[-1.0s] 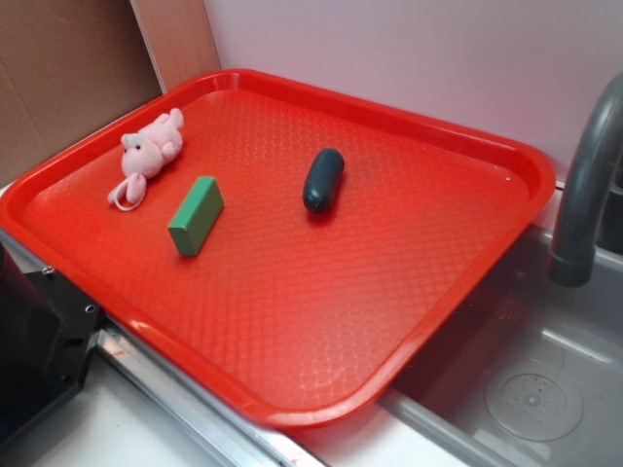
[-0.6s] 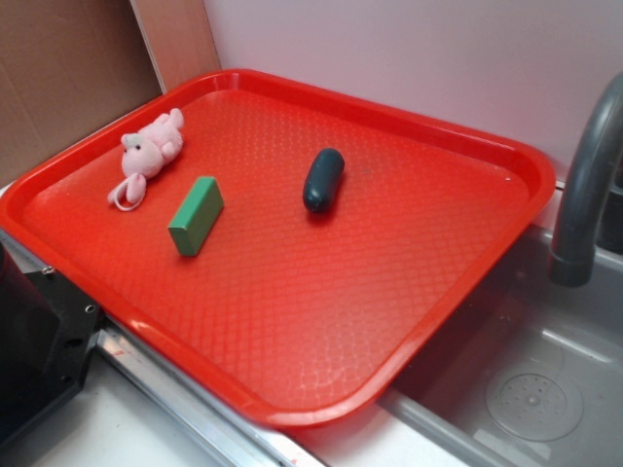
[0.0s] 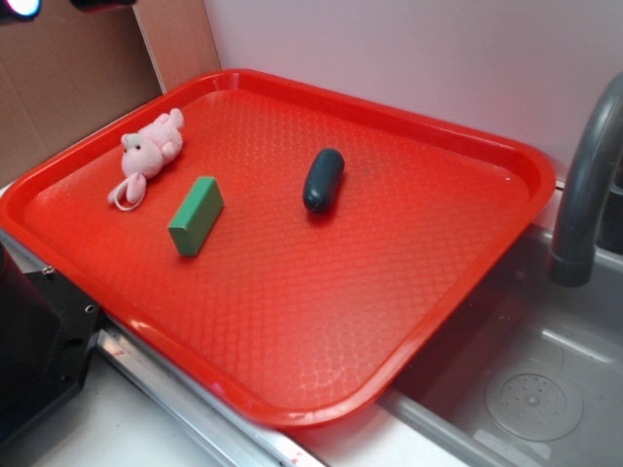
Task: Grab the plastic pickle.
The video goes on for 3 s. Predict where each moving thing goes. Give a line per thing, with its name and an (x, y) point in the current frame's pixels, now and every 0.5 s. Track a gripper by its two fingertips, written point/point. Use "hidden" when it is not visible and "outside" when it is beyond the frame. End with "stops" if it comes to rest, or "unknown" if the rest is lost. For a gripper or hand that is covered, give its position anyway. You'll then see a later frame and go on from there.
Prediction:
dark green plastic pickle: (323, 180) (323, 180) (323, 180) (323, 180) (319, 171) (314, 160) (311, 154)
robot's right gripper: (45, 23)/(125, 10) (157, 73)/(245, 43) (244, 128)/(326, 107) (296, 188)/(370, 178) (320, 197)/(384, 191) (325, 200)/(375, 196) (268, 132)/(319, 143)

